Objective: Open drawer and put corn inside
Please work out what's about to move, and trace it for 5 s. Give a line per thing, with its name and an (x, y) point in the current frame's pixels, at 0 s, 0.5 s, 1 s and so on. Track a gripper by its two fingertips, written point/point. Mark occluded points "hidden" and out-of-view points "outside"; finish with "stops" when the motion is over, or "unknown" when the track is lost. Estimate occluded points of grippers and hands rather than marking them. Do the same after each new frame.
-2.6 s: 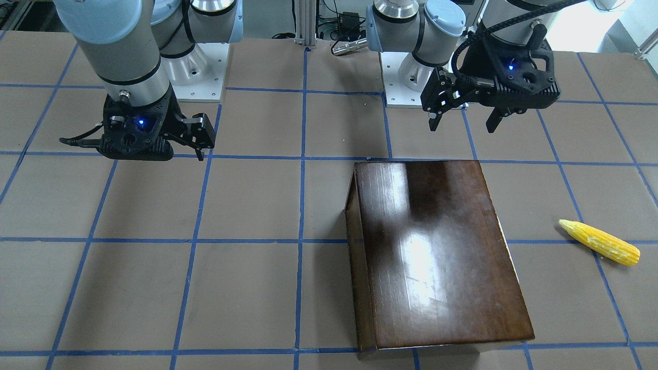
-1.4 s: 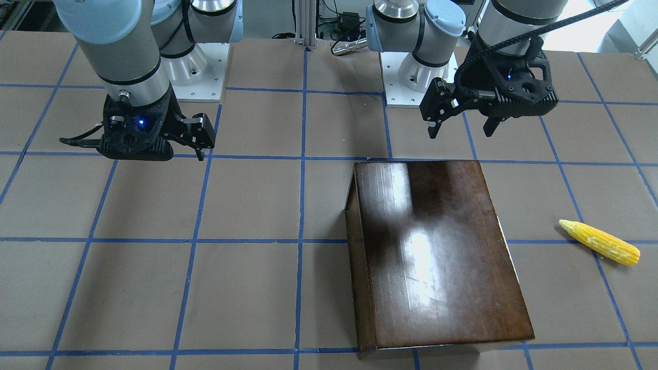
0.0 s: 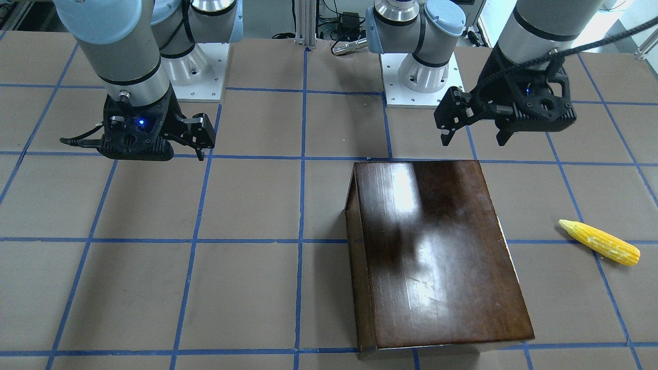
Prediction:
robot's left gripper: (495, 142)/(444, 142) (535, 181)/(489, 180) (568, 214)/(529, 212) (562, 235)/(527, 234) (542, 242)/(511, 240) (538, 246)/(507, 240) (533, 249)/(503, 243) (529, 250)/(500, 246) (527, 251)/(498, 247) stops

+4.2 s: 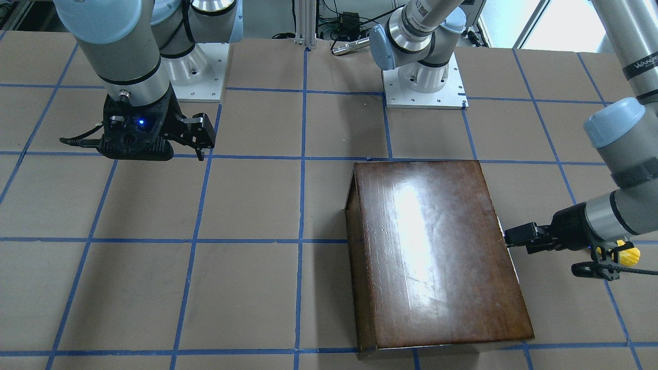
wooden drawer with white handle: hidden hidden (451, 250) (454, 250) (460, 250) (470, 250) (480, 250) (491, 250) (498, 250) stops
robot's left gripper: (525, 250)/(496, 246) (522, 251)/(494, 247) (527, 255)/(498, 251) (531, 255)/(501, 251) (536, 254)/(506, 251) (549, 252)/(518, 250) (558, 250)/(528, 249) (568, 248)/(538, 248) (575, 246)/(546, 247) (578, 245)/(549, 246) (588, 241)/(558, 242)

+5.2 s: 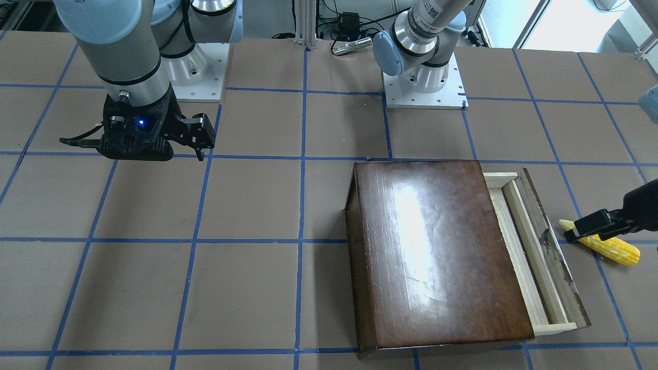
robot's left gripper: (596, 238)/(566, 239) (628, 227)/(594, 232) (637, 226)/(604, 234) (626, 235)/(596, 244) (625, 236)/(596, 247) (620, 233)/(595, 248) (612, 233)/(590, 248) (598, 242)/(588, 249) (599, 243)/(593, 247) (610, 238)/(604, 242) (624, 228)/(618, 231)

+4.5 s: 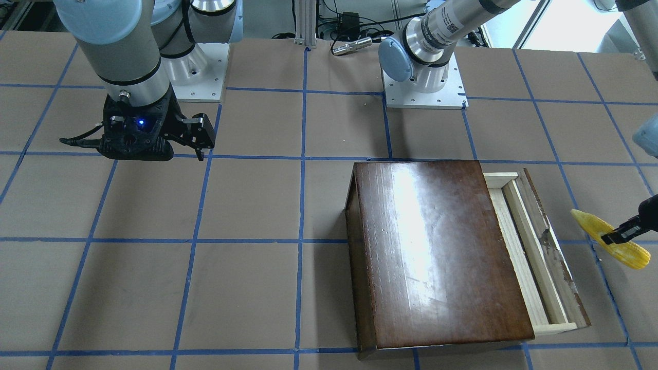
yellow corn cob: (612, 239) (600, 230) (588, 220) (573, 213) (550, 216) (535, 220) (532, 225) (520, 229) (509, 233) (504, 234) (504, 234)
robot's left gripper: (610, 237)/(604, 241) (625, 228)/(618, 231) (607, 219)/(599, 221) (566, 211)/(556, 211) (538, 216)/(529, 214) (534, 221)/(524, 219) (543, 224)/(521, 221) (568, 208)/(523, 202) (575, 176)/(527, 171) (551, 157)/(503, 155) (515, 139)/(463, 138)

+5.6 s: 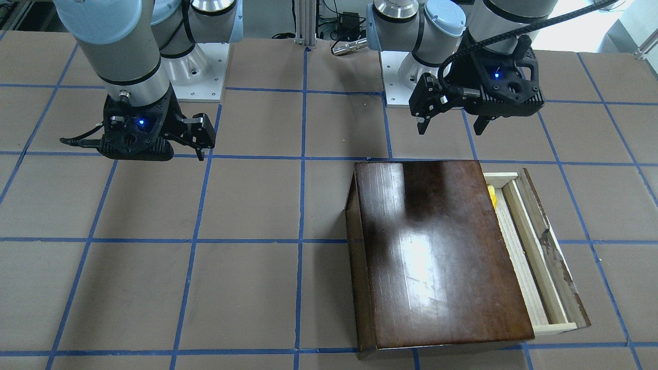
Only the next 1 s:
robot's left gripper: (474, 133)/(422, 132) (478, 138)/(426, 135) (485, 140)/(433, 137)

